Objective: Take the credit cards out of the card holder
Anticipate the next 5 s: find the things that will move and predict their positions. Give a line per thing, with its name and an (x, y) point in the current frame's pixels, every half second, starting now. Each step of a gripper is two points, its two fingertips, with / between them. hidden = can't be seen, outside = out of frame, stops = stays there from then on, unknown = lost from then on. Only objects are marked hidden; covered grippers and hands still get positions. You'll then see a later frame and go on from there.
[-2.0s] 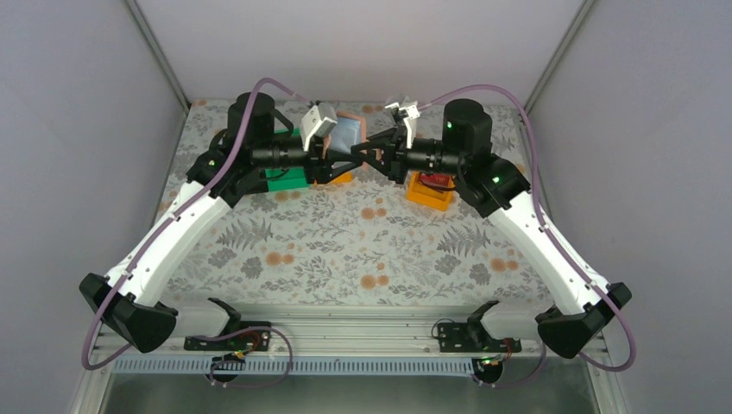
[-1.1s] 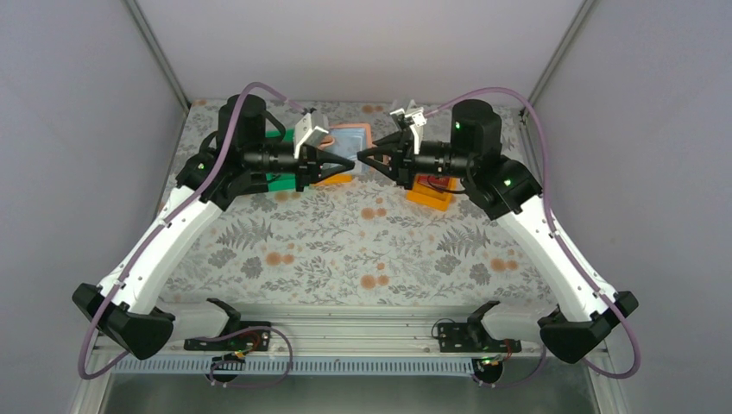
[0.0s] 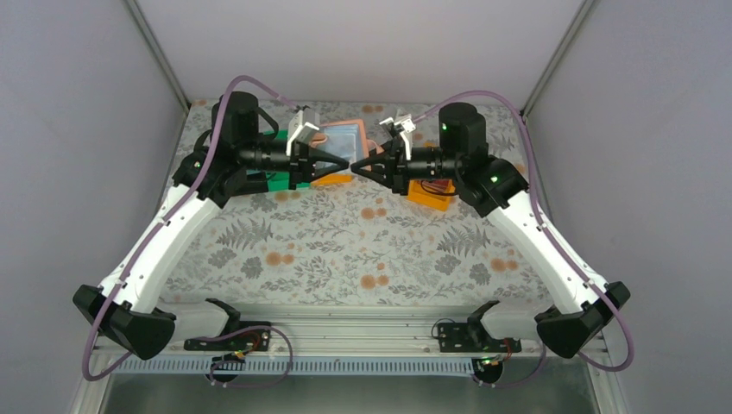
pink card holder with blue sleeves: (344, 145) (361, 129) (367, 124) (359, 132) (352, 137) (353, 140) (354, 145) (352, 148) (353, 149) (357, 150) (365, 144)
white floral credit card: hidden (383, 126) (381, 126) (370, 135) (361, 141) (363, 145) (362, 151) (358, 155) (360, 156) (366, 157) (376, 150)
robot's left gripper: (348, 160)/(348, 163) (297, 114)/(319, 128) (288, 97)/(308, 110) (347, 142)/(352, 151) (350, 148)/(351, 152) (351, 151)/(351, 151) (347, 159)/(347, 159) (346, 161)/(346, 161) stops
robot's right gripper: (353, 166)/(353, 164) (371, 155)/(372, 153) (393, 139)/(396, 139) (374, 158)/(375, 157) (369, 163)/(370, 161) (367, 165)/(369, 159) (368, 174)/(373, 156) (374, 165)/(374, 164) (376, 166)/(376, 164) (380, 166)/(380, 164) (388, 161)/(389, 159)

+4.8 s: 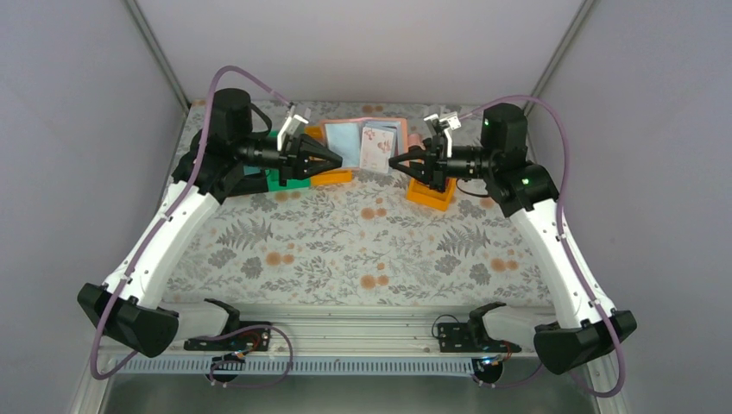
robot's left gripper: (341, 161)/(341, 161) (354, 153)/(352, 164) (357, 147)/(359, 157) (358, 153)/(358, 153) (356, 154)/(356, 154) (352, 158)/(352, 158) stops

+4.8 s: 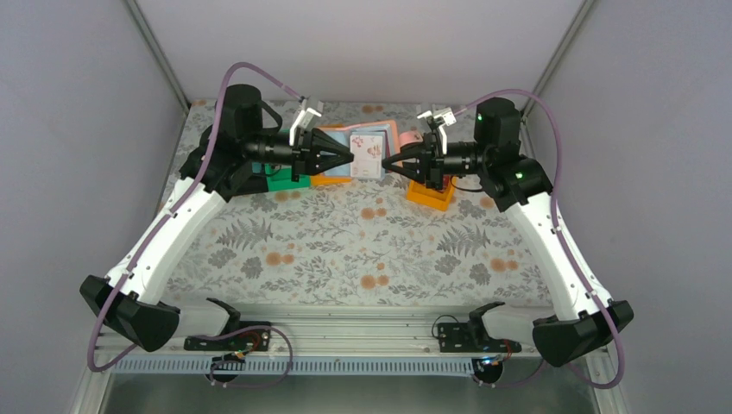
pink card holder with blue sleeves: (359, 150) (360, 150) (362, 151) (363, 151) (370, 167) (374, 210) (360, 256) stops
white floral credit card: (366, 157) (363, 157) (361, 157) (360, 157) (345, 156) (316, 156) (317, 160) (321, 162) hidden hidden hidden
robot's left gripper: (353, 156)/(353, 156) (351, 158)/(351, 158) (347, 154)/(347, 154) (350, 158)/(350, 167) (340, 158)/(340, 158) (308, 161)/(308, 161) (309, 165)/(309, 165) (312, 166)/(312, 166) (332, 190)/(332, 190) (326, 156)/(335, 177) (367, 126)/(377, 161)
robot's right gripper: (383, 163)/(383, 161) (384, 164)/(384, 162) (386, 162)/(387, 161) (387, 164)/(387, 162) (397, 168)/(397, 166) (388, 228)/(388, 228) (376, 253)/(383, 254) (381, 163)/(407, 158) (338, 185)/(343, 167) (364, 150)/(364, 150) (383, 119)/(383, 120)

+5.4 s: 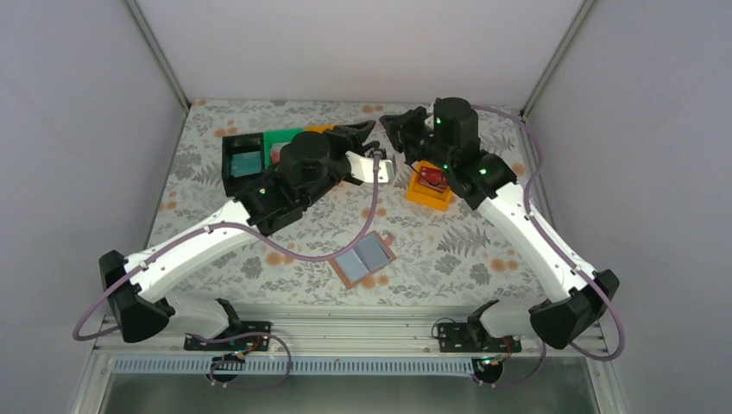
robot's left gripper: (374, 122)/(378, 141) (376, 123)/(376, 123) (372, 127)/(372, 127) (372, 122)/(372, 122) (370, 128)/(370, 131) (368, 133)/(368, 135) (356, 118)/(356, 118) (331, 135)/(331, 135) stops
robot's right gripper: (382, 118)/(382, 118) (384, 116)/(384, 116) (380, 88)/(391, 120) (379, 118)/(388, 97) (381, 124)/(381, 124) (379, 133)/(379, 133) (381, 136)/(402, 112) (423, 118)/(452, 116) (432, 113)/(459, 116) stops

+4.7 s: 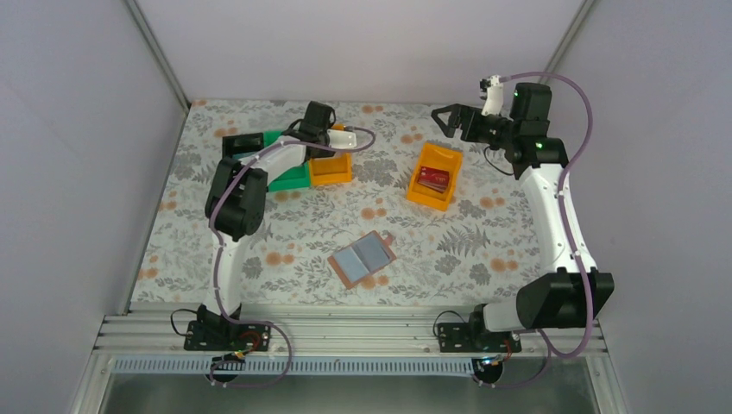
pink card holder with blue sleeves: (361, 258) (361, 258) (361, 258) (361, 258) (361, 258) (365, 253) (373, 241) (373, 242) (364, 244) (356, 250) (353, 252)
robot's left gripper: (330, 136)/(330, 136) (329, 135)/(330, 137) (327, 121)/(330, 139) (324, 119)/(329, 142) (322, 240)/(322, 274) (332, 235)/(334, 266) (332, 206)/(337, 236) (329, 193)/(346, 215) (334, 229)/(351, 236) (342, 236)/(347, 237) (326, 229)/(339, 234)
robot's right gripper: (434, 113)/(459, 116) (431, 115)/(455, 119) (431, 115)/(454, 118) (426, 136)/(445, 141) (385, 240)/(404, 241) (379, 250)/(396, 252) (384, 230)/(402, 232) (376, 227)/(395, 229) (375, 233)/(386, 234) (356, 231)/(365, 233) (364, 232)/(376, 233)

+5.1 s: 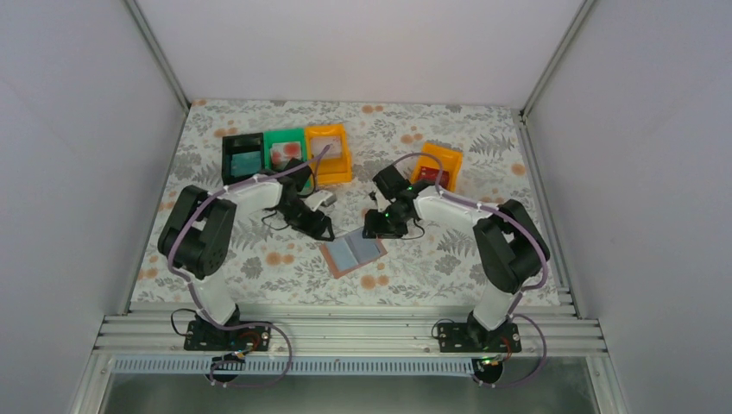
pink card holder with blue sleeves: (353, 252) (357, 256) (359, 260) (359, 258) (366, 251) (386, 236) stops
robot's left gripper: (319, 234)/(333, 239) (329, 253)/(335, 254) (339, 254)/(339, 254) (334, 245)/(334, 246) (329, 241)/(331, 242) (330, 230)/(343, 238) (347, 236)/(363, 245) (355, 234)/(367, 239) stops
robot's right gripper: (363, 236)/(377, 236) (361, 240)/(374, 239) (363, 236)/(377, 233) (367, 228)/(387, 218) (392, 223)/(392, 223) (413, 221)/(426, 224) (388, 218)/(408, 221) (388, 234)/(408, 237) (386, 234)/(401, 236) (377, 226)/(392, 227) (366, 229)/(381, 231)

